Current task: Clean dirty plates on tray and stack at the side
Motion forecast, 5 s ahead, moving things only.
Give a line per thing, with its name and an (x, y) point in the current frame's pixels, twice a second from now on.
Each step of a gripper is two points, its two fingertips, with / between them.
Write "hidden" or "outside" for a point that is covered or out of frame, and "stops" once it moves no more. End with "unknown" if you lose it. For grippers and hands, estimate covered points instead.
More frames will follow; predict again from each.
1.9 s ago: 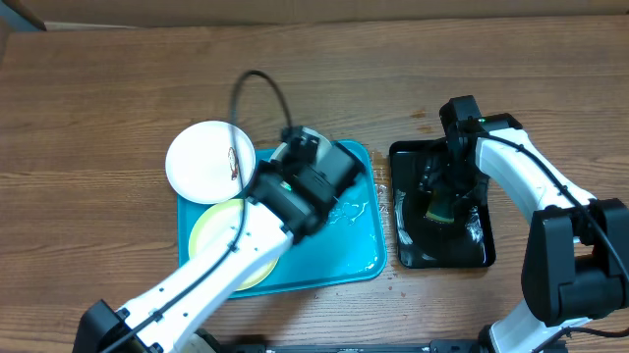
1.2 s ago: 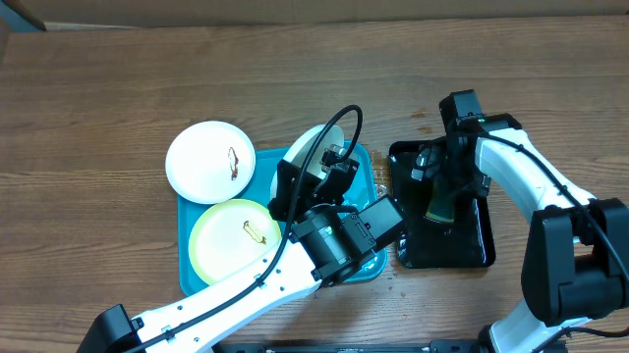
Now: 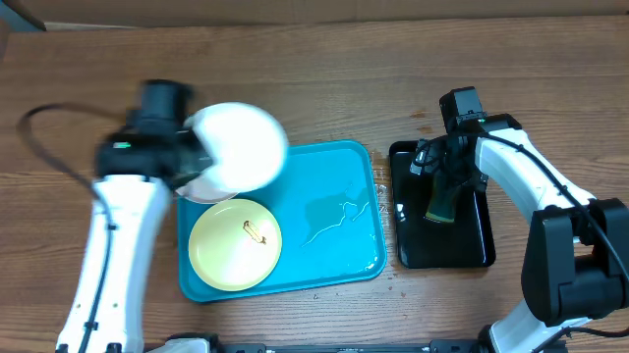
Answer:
white plate: (235, 147) (172, 171) (145, 165) (79, 176) (99, 192) (105, 194) stops
pale pink plate: (210, 162) (210, 162) (210, 162) (210, 162) (210, 162) (210, 162) (210, 162) (210, 162) (221, 159) (253, 160) (307, 173)
robot's left gripper: (185, 167)/(185, 167) (130, 198)/(131, 198) (111, 205)/(111, 205) (51, 222)/(51, 221) (72, 223)/(72, 223) (73, 228)/(95, 191) (129, 161)/(156, 144) (155, 167)/(182, 157) (171, 177)/(183, 172) (208, 171)/(209, 171) (277, 178)/(277, 178)

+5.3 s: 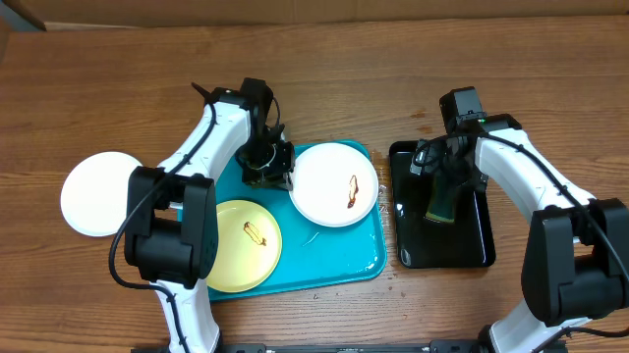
green and yellow sponge: (443, 203) (443, 203) (443, 203) (443, 203) (443, 203) (443, 204) (442, 206) (441, 209) (439, 213) stops
robot's left gripper: (290, 189)/(291, 189) (272, 198)/(280, 196) (282, 168)/(291, 167) (294, 178)/(296, 178) (276, 194)/(282, 194) (281, 188)/(281, 188) (279, 194)/(280, 194) (282, 186)/(290, 186) stops
robot's right gripper: (420, 172)/(465, 182) (420, 172)/(465, 182) (420, 172)/(465, 182) (420, 172)/(465, 182) (420, 172)/(465, 182) (420, 172)/(465, 182) (413, 173)/(457, 182) (423, 179)/(471, 186) (425, 205)/(458, 216) (428, 207)/(457, 216) (445, 205)/(447, 206)

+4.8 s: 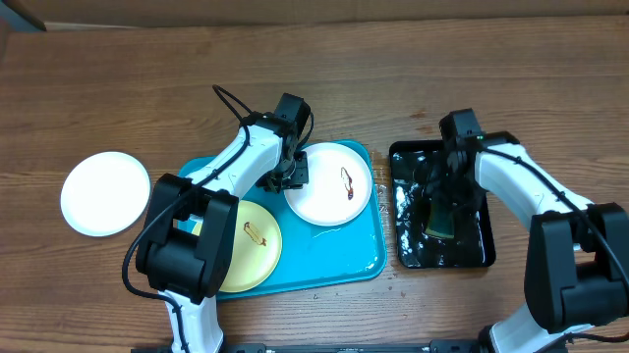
green and yellow sponge: (441, 217) (441, 218) (441, 218) (441, 216) (441, 212) (441, 208) (402, 178) (374, 170) (360, 181) (354, 186) (354, 186)
robot's right gripper: (434, 200)/(458, 207) (427, 210)/(459, 217) (434, 216)/(449, 219) (444, 202)/(444, 202) (448, 208)/(448, 208) (442, 203)/(442, 203) (414, 175)/(415, 176) (346, 168)/(346, 168) (352, 179)/(352, 179) (354, 185)/(359, 183) (357, 185)/(358, 185)

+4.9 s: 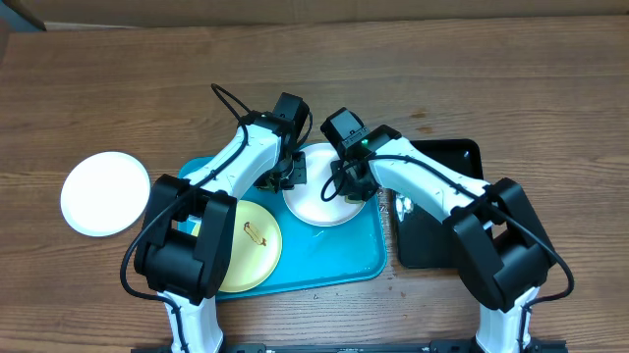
green and yellow sponge: (355, 187) (351, 180) (348, 172) (344, 165) (347, 169) (349, 172) (342, 169) (335, 167) (340, 161) (345, 156) (349, 150)
robot's right gripper: (358, 184)/(358, 184) (354, 186)/(355, 186) (342, 189)/(342, 189) (345, 168)/(345, 168) (351, 173)/(352, 173) (352, 174)/(352, 174) (346, 172)/(350, 172) (336, 170)/(338, 169) (321, 195)/(322, 195) (343, 157)/(343, 157) (355, 152)/(355, 152)

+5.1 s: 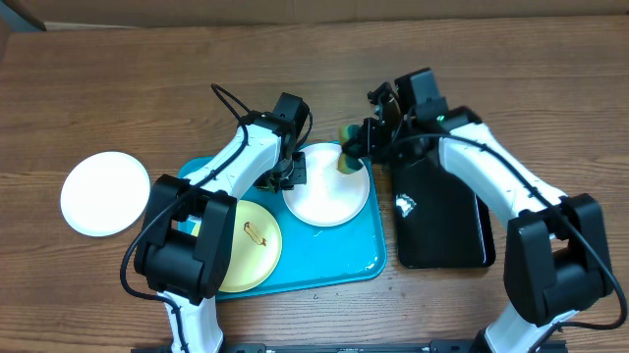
green and yellow sponge: (350, 149) (333, 158) (323, 157) (322, 154) (324, 153) (330, 145) (322, 142) (321, 142) (325, 143) (335, 150) (378, 163)
robot's right gripper: (347, 152)/(347, 152) (334, 163)/(334, 163) (324, 153)/(324, 153) (319, 153)/(320, 153) (321, 161)/(321, 161) (331, 143)/(331, 143) (321, 146)/(322, 146) (322, 142)/(322, 142) (327, 143)/(327, 143) (340, 152)/(340, 152) (347, 136)/(347, 136)

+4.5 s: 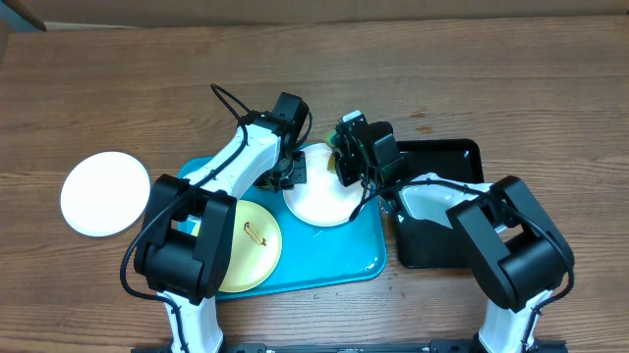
pale pink plate: (326, 184) (322, 180) (319, 177) (297, 168) (293, 163) (317, 149) (322, 137) (304, 141) (232, 137) (129, 168) (102, 187)
green and yellow sponge: (335, 150) (378, 163) (421, 177) (446, 188) (448, 194) (449, 199) stops
robot's left gripper: (284, 185)/(284, 185) (284, 185)/(284, 185) (280, 186)/(281, 186) (257, 161)/(257, 161) (260, 151)/(260, 152) (290, 135)/(290, 135) (301, 123)/(301, 123) (278, 133)/(279, 133) (185, 144)/(186, 144) (81, 189)/(81, 188) (58, 227)/(59, 227)
robot's right gripper: (340, 152)/(340, 152) (347, 136)/(347, 136) (414, 169)/(414, 169) (451, 194)/(453, 194) (453, 186)/(464, 188) (433, 189)/(478, 195) stops

